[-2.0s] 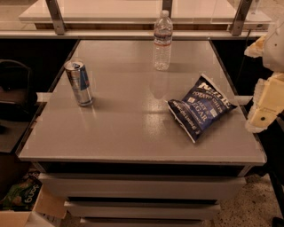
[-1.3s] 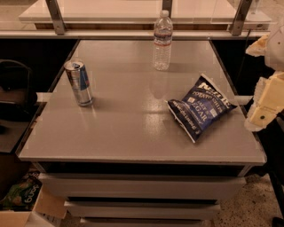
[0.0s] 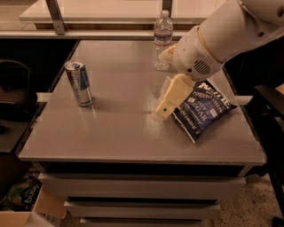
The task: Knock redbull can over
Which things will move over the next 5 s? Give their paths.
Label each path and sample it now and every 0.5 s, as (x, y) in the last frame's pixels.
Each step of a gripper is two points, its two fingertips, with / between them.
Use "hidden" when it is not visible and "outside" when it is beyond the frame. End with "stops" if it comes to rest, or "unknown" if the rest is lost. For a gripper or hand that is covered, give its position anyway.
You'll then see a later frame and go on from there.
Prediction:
robot gripper: (155, 117)/(160, 57) (153, 117)/(159, 58) (138, 114)/(145, 56) (117, 109)/(124, 53) (96, 106)/(104, 51) (85, 106)/(94, 54) (79, 107)/(89, 58) (77, 108)/(87, 61) (75, 107)/(85, 63) (73, 104)/(84, 64) (71, 98)/(80, 67)

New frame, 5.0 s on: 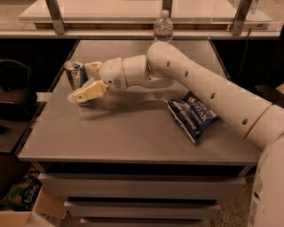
blue and silver Red Bull can: (79, 82) (79, 82) (82, 80) (88, 77) (95, 71) (97, 70) (99, 70) (96, 75) (93, 83) (89, 91) (86, 97)
robot gripper: (71, 98)/(80, 67) (71, 90)/(78, 70) (73, 86)/(81, 70) (80, 83)/(86, 66) (90, 81)/(93, 62) (93, 81)/(93, 62) (96, 82)/(94, 61) (97, 86)/(92, 66) (96, 94)/(91, 74) (93, 102)/(87, 83) (90, 109)/(84, 89)

